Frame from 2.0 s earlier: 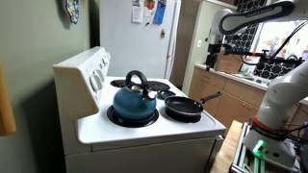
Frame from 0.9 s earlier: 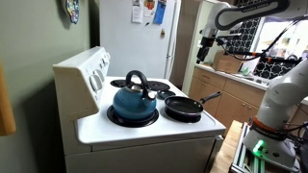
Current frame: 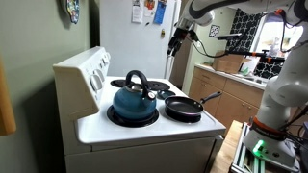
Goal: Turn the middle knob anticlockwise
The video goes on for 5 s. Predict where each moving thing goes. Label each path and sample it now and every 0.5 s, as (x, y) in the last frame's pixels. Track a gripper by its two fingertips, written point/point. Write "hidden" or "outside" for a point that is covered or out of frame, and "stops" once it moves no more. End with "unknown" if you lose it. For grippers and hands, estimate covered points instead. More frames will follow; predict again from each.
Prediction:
gripper: (173, 56)/(168, 55) (166, 55)/(162, 53) (145, 57)/(140, 53) (131, 58)/(126, 54) (130, 57)/(125, 53) (122, 58)/(116, 53) (119, 60)/(113, 55) (117, 62)/(110, 57) (112, 60)/(107, 56) (110, 61)/(107, 58) (109, 61)/(108, 60)

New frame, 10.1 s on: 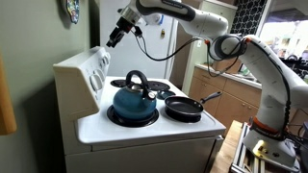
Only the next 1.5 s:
gripper: (112, 47)/(108, 47) (122, 37)/(114, 34) (135, 36)/(126, 32) (149, 38)/(140, 36)

